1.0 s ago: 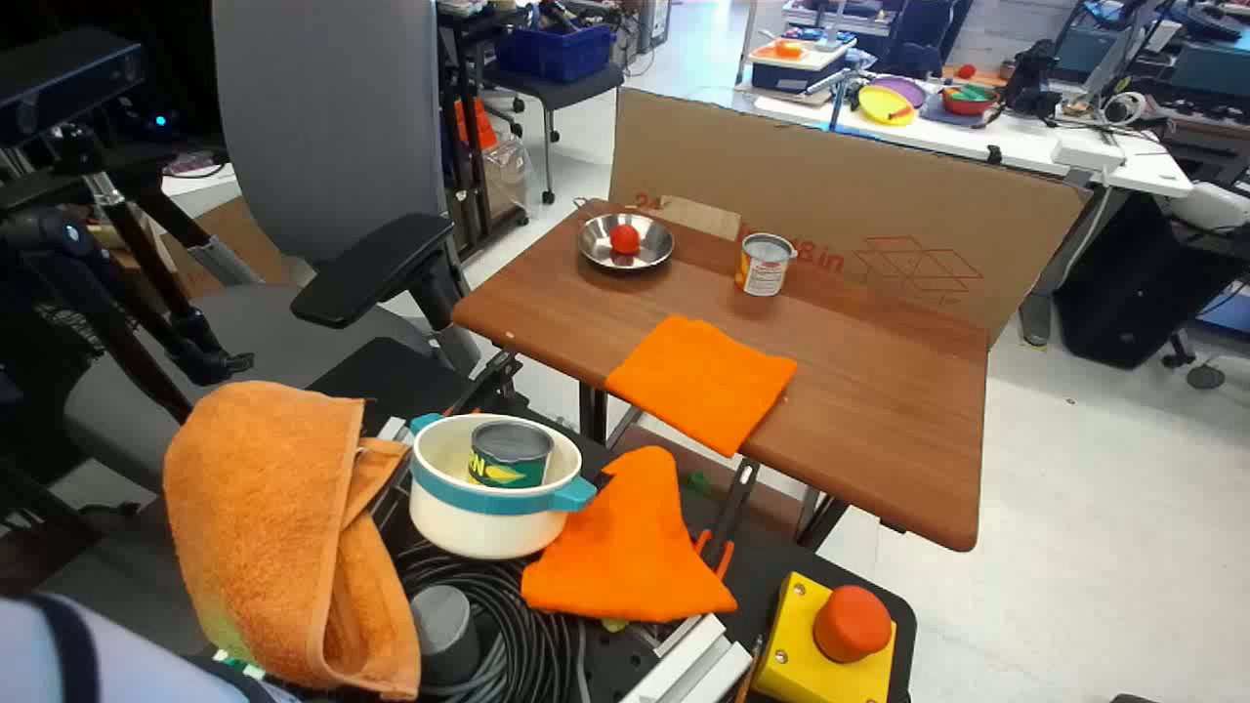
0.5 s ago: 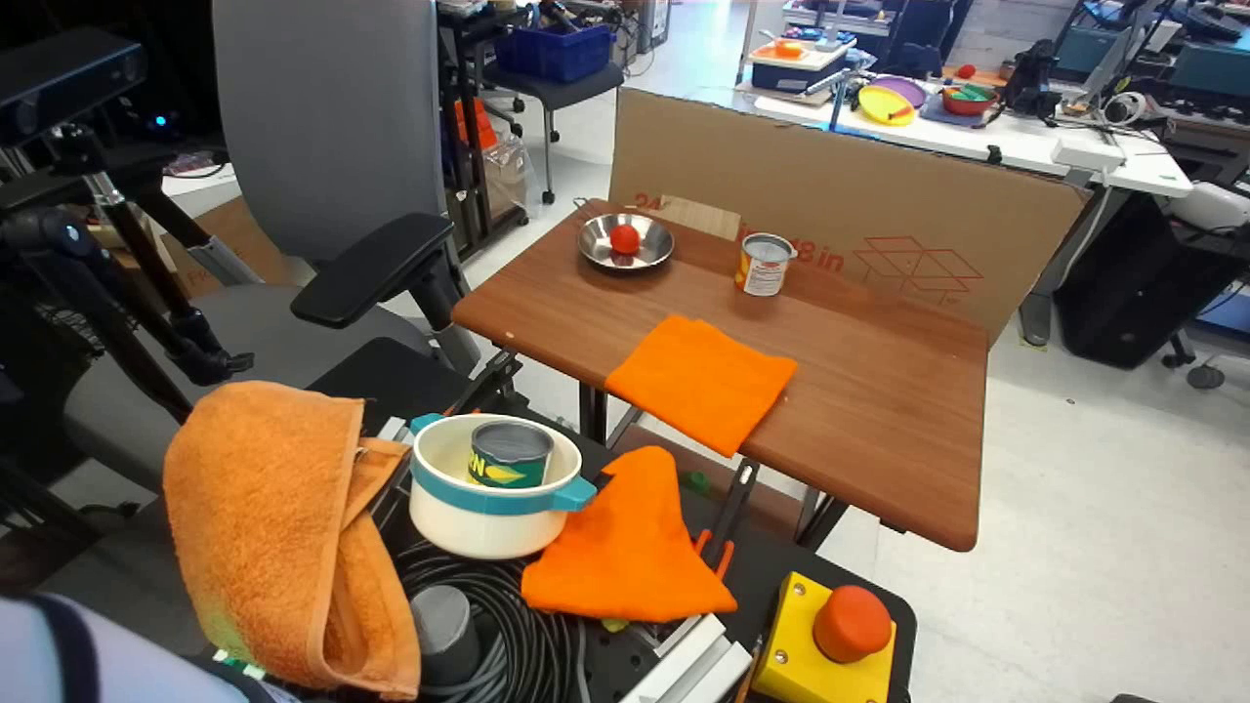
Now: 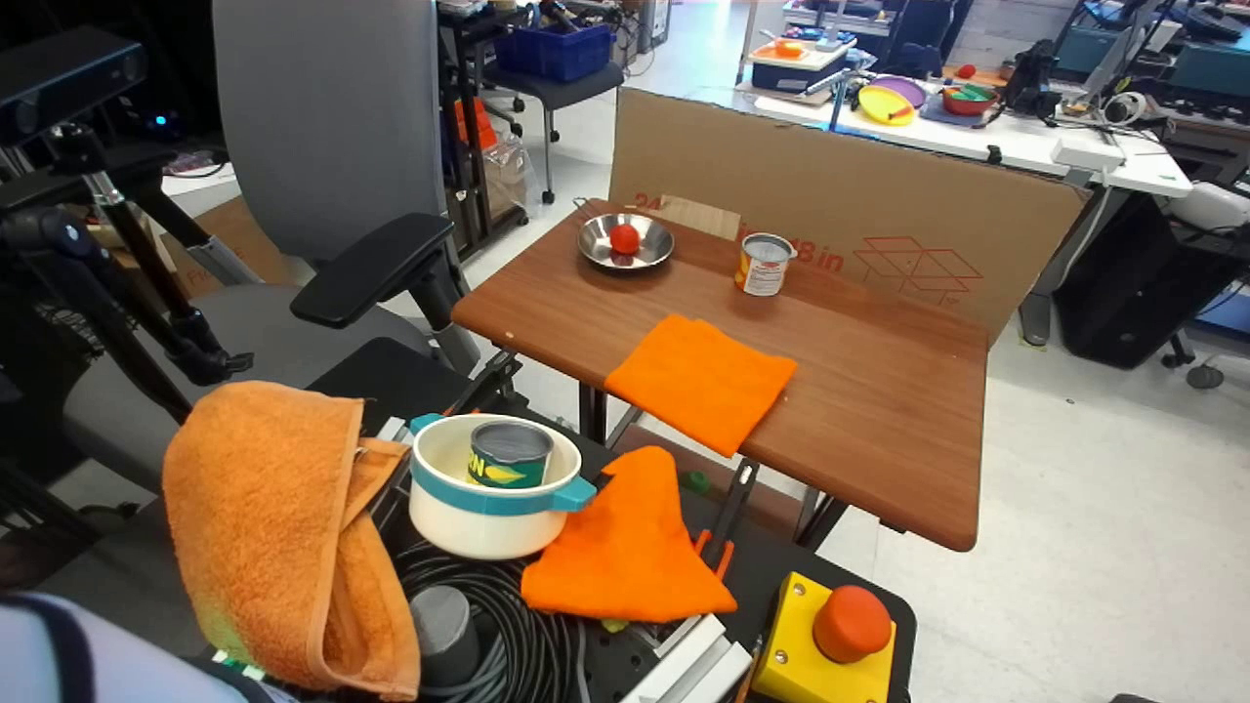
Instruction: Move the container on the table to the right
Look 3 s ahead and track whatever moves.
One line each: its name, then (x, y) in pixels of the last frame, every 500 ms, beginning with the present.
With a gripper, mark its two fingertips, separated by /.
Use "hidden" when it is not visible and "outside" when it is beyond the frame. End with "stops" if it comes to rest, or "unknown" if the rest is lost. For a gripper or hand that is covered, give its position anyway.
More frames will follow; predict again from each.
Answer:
tin can with orange and white label: (764, 264) (764, 264) (764, 264) (764, 264) (769, 266) (792, 274) (805, 279)
robot gripper: outside outside (646, 112)/(714, 145) (648, 156)/(712, 190) (659, 196)/(720, 229) (693, 219)/(753, 252) (713, 232)/(774, 266)

